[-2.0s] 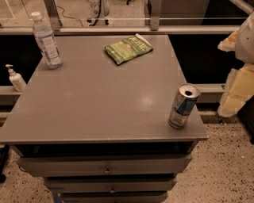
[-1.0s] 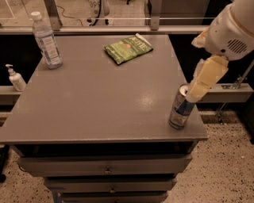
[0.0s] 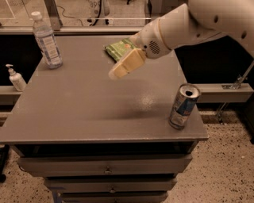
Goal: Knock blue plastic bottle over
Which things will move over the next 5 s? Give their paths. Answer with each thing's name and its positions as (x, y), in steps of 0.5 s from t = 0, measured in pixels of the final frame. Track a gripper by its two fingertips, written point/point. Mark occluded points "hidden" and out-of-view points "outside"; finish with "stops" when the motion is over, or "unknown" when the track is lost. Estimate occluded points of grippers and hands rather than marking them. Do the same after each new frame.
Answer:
robot gripper with yellow fingers: (112, 77)/(129, 39) (94, 66)/(118, 32) (91, 64)/(115, 28) (72, 53)/(97, 19) (57, 48)/(82, 17) (46, 47)/(70, 19) (37, 47)/(60, 21) (31, 48)/(53, 22) (28, 47)/(49, 23) (27, 44)/(46, 25) (31, 40)/(43, 28)

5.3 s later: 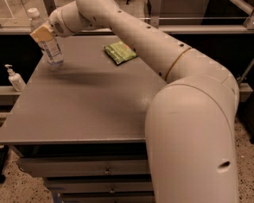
clear plastic bottle with blue label: (47, 38) (66, 32) (86, 25) (101, 34) (109, 46) (111, 54) (108, 60) (106, 70) (104, 76) (100, 78) (98, 80)
robot gripper with yellow fingers: (33, 38)/(41, 30) (53, 31)/(61, 24) (74, 25)/(81, 17) (89, 34)/(95, 24) (99, 48)/(102, 34) (101, 57)/(103, 44) (99, 64)/(100, 50) (95, 77)/(96, 62) (93, 86)/(93, 69) (90, 89)/(89, 71) (90, 92)/(87, 68)

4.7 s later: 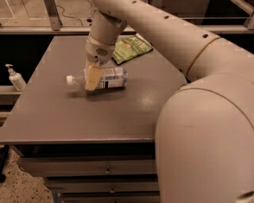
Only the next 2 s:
robot gripper with yellow fingers: (90, 90)/(88, 72) (91, 93)/(86, 67) (92, 96)/(85, 61) (102, 88)/(94, 52) (124, 75)/(116, 35)

